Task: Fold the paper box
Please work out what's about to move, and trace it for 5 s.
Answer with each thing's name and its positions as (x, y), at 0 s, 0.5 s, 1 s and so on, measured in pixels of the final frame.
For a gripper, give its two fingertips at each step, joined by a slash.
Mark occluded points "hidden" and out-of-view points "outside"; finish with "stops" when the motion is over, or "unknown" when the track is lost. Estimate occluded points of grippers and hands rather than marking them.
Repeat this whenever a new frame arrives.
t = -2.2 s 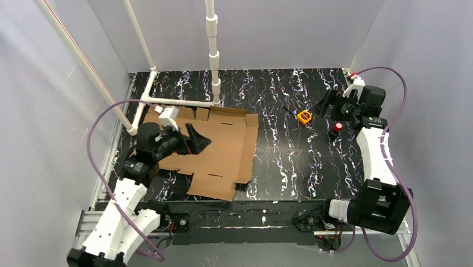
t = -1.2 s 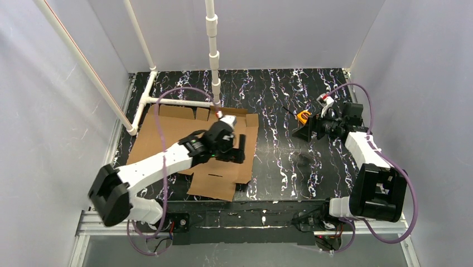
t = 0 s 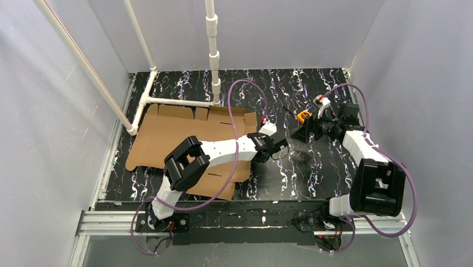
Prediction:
brown cardboard box: (198, 148) (214, 148) (223, 149) (228, 151) (232, 156) (232, 160) stops
robot's left gripper: (252, 153)/(252, 154) (266, 151)/(266, 151) (278, 150)/(278, 150) (275, 153)/(283, 155) (233, 133)/(249, 139) (231, 110)/(244, 123) (230, 113)/(242, 126) (235, 108)/(245, 121) (240, 115)/(248, 127) (244, 112)/(247, 117) (243, 115)/(243, 115)
robot's right gripper: (291, 135)/(302, 129) (278, 138)/(287, 134) (272, 135)/(283, 134) (279, 142)/(282, 142) (279, 138)/(279, 138) stops

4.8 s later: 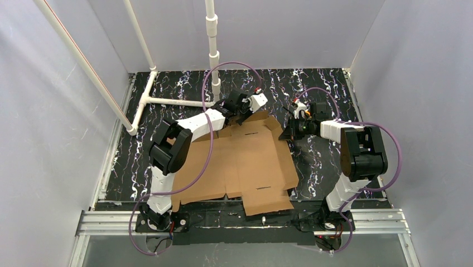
brown cardboard box: (234, 162) (235, 163) (235, 160) (237, 163) (240, 167) (243, 169) (246, 168) (249, 157) stops
robot's left gripper: (245, 113)/(245, 113) (243, 114)/(243, 114) (243, 112)/(243, 112) (249, 115)/(249, 115) (253, 117)/(253, 117) (255, 118)/(255, 118) (215, 105)/(231, 114) (182, 130)/(194, 125) (178, 127)/(189, 123) (180, 127)/(191, 125) (184, 128)/(194, 127)
robot's right gripper: (279, 138)/(280, 138) (279, 138)/(280, 138) (277, 139)/(285, 134) (278, 124)/(278, 104) (271, 127)/(270, 110) (267, 118)/(267, 118) (279, 116)/(279, 116) (290, 112)/(290, 112) (290, 111)/(290, 111) stops

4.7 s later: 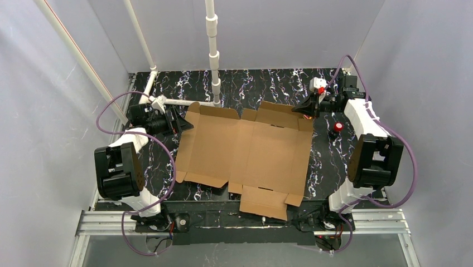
brown cardboard box: (248, 157) (250, 157) (251, 156) (251, 157) (250, 157) (242, 152) (234, 147) stops
robot's left gripper: (182, 128)/(193, 127) (189, 129)/(198, 128) (193, 130)/(197, 128) (198, 133)/(199, 133) (197, 128)/(197, 128) (199, 106)/(199, 106) (207, 99)/(207, 99) (212, 99)/(212, 99) (215, 97)/(215, 97) (219, 95)/(219, 95) (222, 96)/(222, 96)
robot's right gripper: (292, 109)/(292, 109) (293, 109)/(293, 109) (293, 109)/(293, 109) (292, 112)/(292, 112) (287, 115)/(287, 115) (280, 116)/(280, 116) (277, 113)/(277, 113) (276, 120)/(276, 120) (272, 124)/(273, 120) (264, 117)/(266, 104) (249, 106)/(250, 99)

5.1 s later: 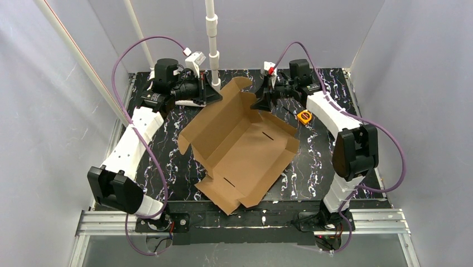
brown cardboard box: (236, 145) (240, 154) (243, 156) (244, 153) (245, 151) (245, 150) (245, 150) (247, 149) (245, 141) (243, 132) (242, 122)
robot's left gripper: (222, 95)/(222, 95) (215, 98)/(225, 102) (205, 105)/(215, 111) (213, 114)/(220, 118) (213, 116)/(218, 119) (213, 112)/(217, 115) (214, 115)/(216, 116) (212, 113)/(212, 113) (210, 105)/(210, 105) (210, 102)/(210, 102) (211, 96)/(211, 96)
robot's right gripper: (250, 107)/(251, 97) (249, 109)/(249, 109) (255, 109)/(255, 109) (262, 105)/(262, 105) (262, 104)/(262, 104) (262, 104)/(262, 104) (262, 104)/(262, 104) (261, 109)/(264, 97) (288, 114)/(296, 104) (283, 120)/(285, 118) (283, 109)/(283, 109)

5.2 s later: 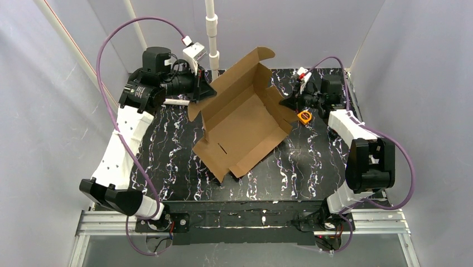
brown cardboard box: (241, 118) (238, 118) (238, 119) (239, 121) (241, 123) (242, 122) (242, 117) (233, 105) (230, 112) (229, 114) (223, 117)
robot's left gripper: (216, 90)/(216, 90) (222, 92)/(222, 92) (225, 94)/(225, 94) (225, 96)/(225, 96) (223, 93)/(223, 93) (227, 92)/(227, 92) (227, 91)/(227, 91) (225, 90)/(225, 90) (225, 100)/(225, 100) (225, 107)/(225, 107) (222, 110)/(222, 110)
robot's right gripper: (280, 101)/(280, 101) (278, 106)/(278, 106) (279, 110)/(279, 110) (279, 112)/(279, 112) (278, 112)/(278, 112) (277, 113)/(280, 107) (280, 104)/(280, 104) (274, 102)/(274, 102) (275, 108)/(275, 108) (270, 114)/(270, 114) (266, 116)/(266, 115)

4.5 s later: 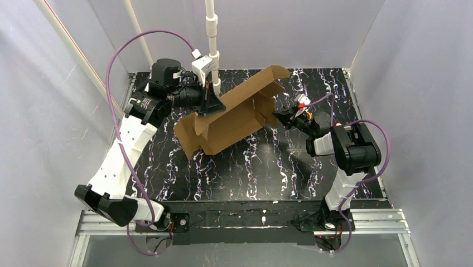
brown cardboard box: (229, 114) (223, 117) (217, 120) (210, 123) (210, 124) (211, 124) (213, 124) (217, 123) (220, 120) (227, 126) (233, 132)
robot's left gripper: (225, 104)/(225, 104) (222, 109)/(222, 109) (221, 112)/(221, 112) (218, 116)/(218, 116) (216, 117)/(216, 117) (217, 119)/(217, 119) (218, 122)/(218, 122) (219, 124)/(219, 124) (222, 125)/(222, 125) stops
robot's right gripper: (273, 112)/(273, 112) (267, 116)/(267, 115) (263, 117)/(264, 116) (262, 121)/(264, 118) (264, 118)/(267, 110) (252, 113)/(258, 105) (247, 108)/(251, 99) (245, 116)/(249, 106) (246, 114)/(252, 106) (247, 110)/(250, 105) (249, 108)/(250, 107)

